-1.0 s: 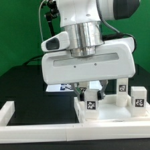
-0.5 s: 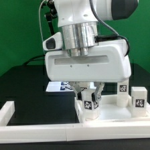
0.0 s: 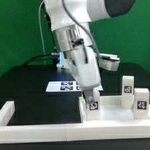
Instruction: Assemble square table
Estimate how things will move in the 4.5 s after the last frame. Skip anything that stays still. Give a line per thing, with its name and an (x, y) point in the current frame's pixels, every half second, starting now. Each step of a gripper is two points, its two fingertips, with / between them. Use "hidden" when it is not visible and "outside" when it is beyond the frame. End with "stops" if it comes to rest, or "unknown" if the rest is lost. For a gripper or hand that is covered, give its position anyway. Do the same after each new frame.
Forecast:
gripper: (88, 99)/(90, 102) (91, 98)/(90, 102) (86, 98)/(100, 102) (81, 100)/(108, 99) (84, 100)/(106, 99) (88, 99)/(98, 100) (95, 97)/(98, 101) (96, 97)/(93, 102) (95, 96)/(93, 103) (98, 76)/(97, 83)

